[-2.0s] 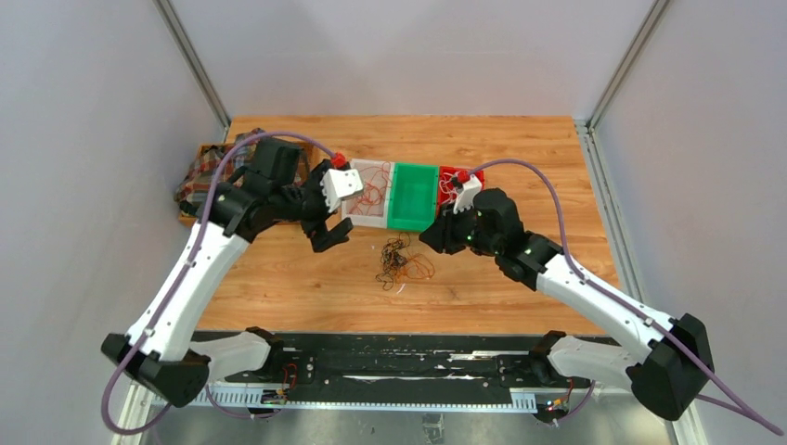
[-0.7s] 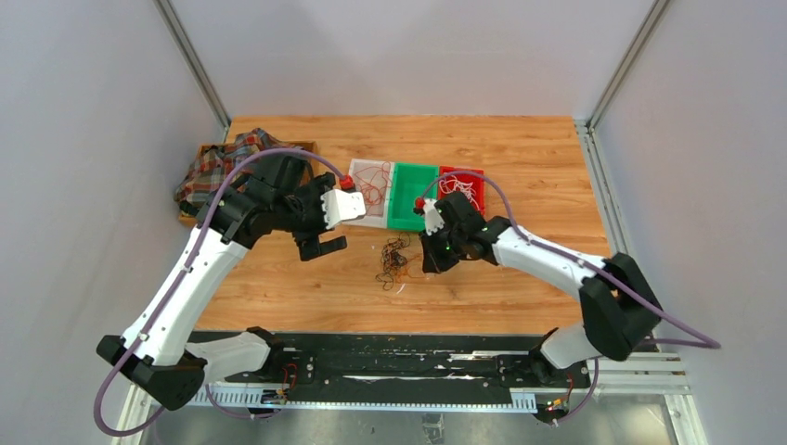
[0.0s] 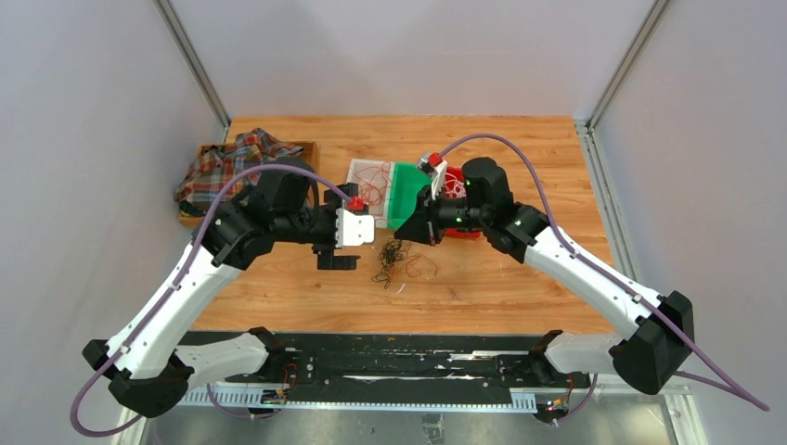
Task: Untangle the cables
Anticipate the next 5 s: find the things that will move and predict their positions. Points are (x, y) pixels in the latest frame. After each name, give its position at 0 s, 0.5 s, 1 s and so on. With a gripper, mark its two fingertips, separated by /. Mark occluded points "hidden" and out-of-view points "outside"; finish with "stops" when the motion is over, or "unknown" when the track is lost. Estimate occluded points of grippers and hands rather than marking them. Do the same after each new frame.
orange cable: (417, 266) (416, 267) (413, 264) (391, 239) (363, 177) (335, 112) (309, 73) (304, 85) (366, 95) (373, 114) (371, 132)
single black cable: (390, 261) (388, 263) (386, 263) (382, 278) (371, 277) (378, 285) stops
tangled black cable bundle: (390, 261) (388, 263) (386, 263) (382, 278) (371, 277) (378, 285) stops
robot's left gripper: (362, 210)/(361, 256) (378, 213)/(376, 238) (380, 213)/(380, 213) (382, 167)/(382, 167) (367, 101)/(367, 101) (324, 14)/(324, 14) outside outside outside outside (346, 14)/(346, 14)
robot's right gripper: (395, 235)/(396, 234) (386, 234)/(386, 233) (382, 239)/(383, 235) (363, 244)/(368, 238) (356, 258)/(361, 254) (364, 275)/(370, 271) (370, 283)/(378, 278) (372, 278)/(380, 273) (376, 268)/(384, 263) (389, 261)/(398, 257) (402, 257)/(412, 254)

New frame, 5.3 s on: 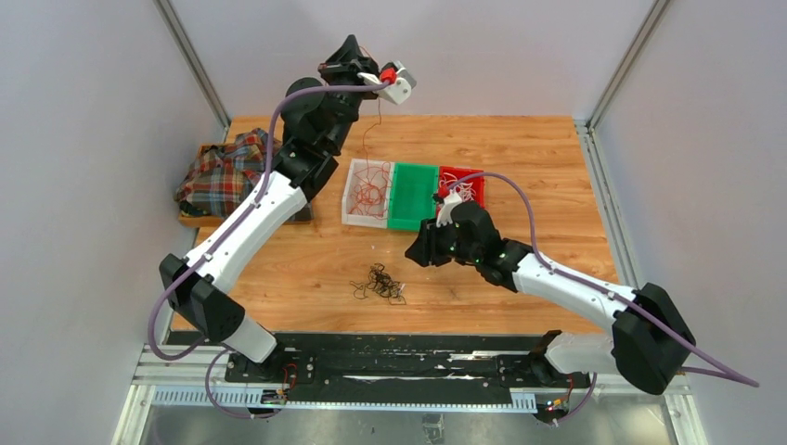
orange cable: (370, 141) (363, 132) (369, 163) (370, 183) (369, 193) stops
robot's left gripper: (354, 38)/(354, 38) (352, 22)/(352, 22) (365, 35)/(365, 35) (365, 126)/(365, 126) (362, 171)/(362, 171) (365, 170)/(367, 173) (370, 157)/(377, 170) (381, 165)/(392, 194) (374, 167)/(383, 185) (363, 176)/(374, 195) (347, 176)/(363, 208)
robot's right gripper: (407, 253)/(416, 249) (415, 252)/(425, 249) (420, 250)/(430, 248) (427, 248)/(436, 247) (430, 250)/(439, 249) (435, 248)/(444, 247) (437, 247)/(447, 246) (438, 248)/(448, 247) (440, 250)/(447, 250) (440, 252)/(447, 252) (412, 265)/(422, 262)

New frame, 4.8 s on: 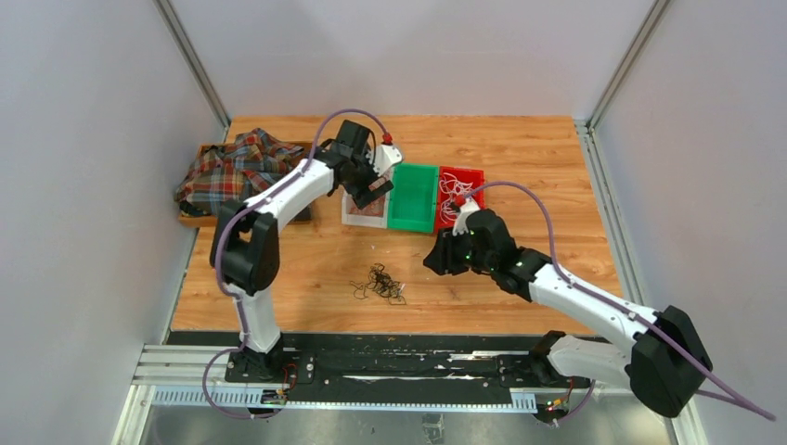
single black cable: (381, 285) (381, 285) (381, 285) (381, 285) (381, 282) (384, 279) (387, 277) (384, 278) (377, 272) (380, 256) (385, 240)
tangled black cable bundle: (381, 285) (381, 285) (381, 285) (381, 285) (382, 283) (386, 280) (390, 278) (386, 279) (379, 275) (382, 257) (386, 239)
robot's left gripper: (354, 174)/(370, 201) (347, 238)/(356, 269) (350, 248)/(359, 278) (365, 246)/(375, 270) (376, 259)/(380, 270) (378, 254)/(378, 254) (369, 261)/(377, 277) (367, 272)/(368, 273) (364, 269)/(364, 269) (377, 257)/(377, 257) (381, 259)/(381, 259)
robot's right gripper: (425, 261)/(435, 259) (403, 271)/(414, 266) (391, 290)/(393, 289) (406, 283)/(406, 283) (408, 276)/(415, 273) (402, 264)/(411, 261) (404, 262)/(424, 255) (414, 265)/(431, 260) (388, 273)/(406, 262) (378, 252)/(397, 237) (379, 235)/(401, 223)

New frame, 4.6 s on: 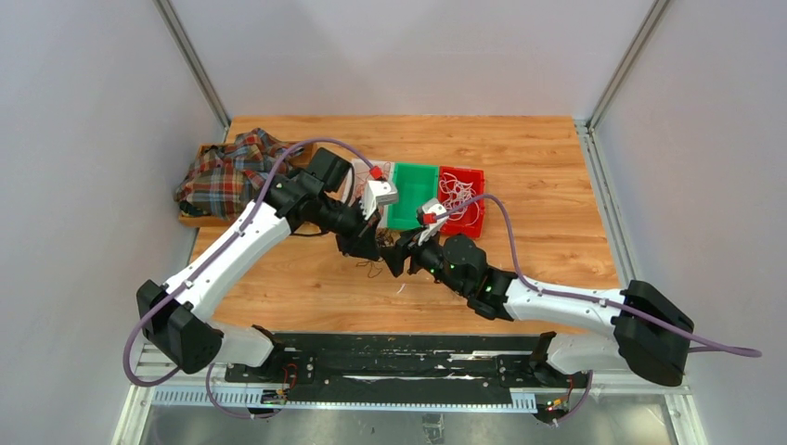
single black cable: (381, 251) (386, 235) (388, 247) (385, 223) (373, 168) (375, 151) (368, 145) (357, 119) (336, 84) (298, 69) (319, 86)
tangled black cable bundle: (382, 252) (387, 234) (394, 249) (402, 258) (401, 297) (381, 253) (360, 246) (358, 237) (355, 231) (325, 243) (329, 253)
robot's left gripper: (379, 258)/(379, 258) (381, 258)/(381, 258) (376, 242)/(376, 242) (366, 185)/(366, 185) (335, 123)/(335, 123) (341, 130)/(341, 130) (339, 126)/(339, 126) (324, 97)/(324, 97) (287, 45)/(287, 45) (248, 31)/(248, 31) (284, 49)/(284, 49)
robot's right gripper: (378, 247)/(399, 233) (377, 234)/(396, 222) (392, 247)/(403, 242) (400, 260)/(412, 256) (408, 271)/(422, 268) (390, 250)/(411, 237) (360, 245)/(380, 230) (340, 241)/(349, 233) (350, 249)/(356, 245) (362, 257)/(382, 246) (328, 260)/(340, 242)

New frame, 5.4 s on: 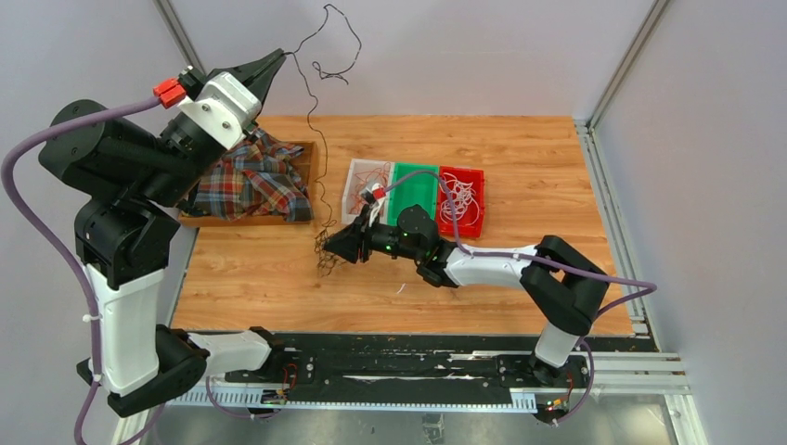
single black cable: (322, 89) (325, 93) (328, 93) (332, 93) (336, 93) (335, 86) (312, 70) (277, 67) (345, 95) (388, 109) (407, 110)
tangled black cable bundle: (326, 251) (331, 260) (331, 269) (347, 260) (350, 242) (349, 239) (352, 257) (362, 284) stops
robot's left gripper: (284, 52)/(284, 52) (289, 57)/(289, 57) (292, 55)/(292, 55) (292, 56)/(292, 56) (295, 58)/(295, 58) (297, 51)/(297, 51) (266, 23)/(266, 23) outside (297, 45)/(297, 45) (365, 108)/(365, 108) (389, 94)/(389, 94)
robot's right gripper: (324, 245)/(329, 239) (328, 247)/(344, 229) (320, 247)/(328, 231) (342, 246)/(355, 232) (340, 238)/(350, 219) (325, 225)/(334, 216) (330, 236)/(334, 233) (364, 265)/(372, 262) (346, 216)/(360, 205) (380, 174)/(396, 169) (406, 181)/(422, 180)

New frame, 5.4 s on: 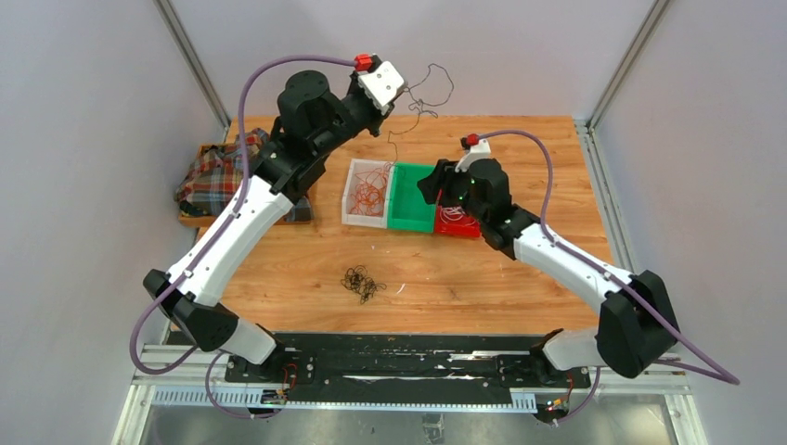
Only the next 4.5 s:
single black cable: (421, 111) (425, 120) (444, 132) (429, 164) (416, 193) (413, 202) stops
robot's left gripper: (403, 89)/(403, 89) (410, 99)/(410, 99) (436, 104)/(436, 104) (422, 125)/(422, 125) (406, 173)/(406, 173) (404, 182)/(404, 182) (406, 193)/(406, 193) (406, 196)/(407, 196) (405, 179)/(411, 208) (379, 185)/(383, 221)
robot's right gripper: (420, 182)/(437, 181) (445, 193)/(464, 194) (453, 197)/(471, 199) (458, 204)/(476, 207) (464, 206)/(481, 209) (469, 209)/(486, 212) (478, 209)/(494, 213) (484, 209)/(499, 213) (485, 207)/(500, 211) (475, 203)/(497, 207)

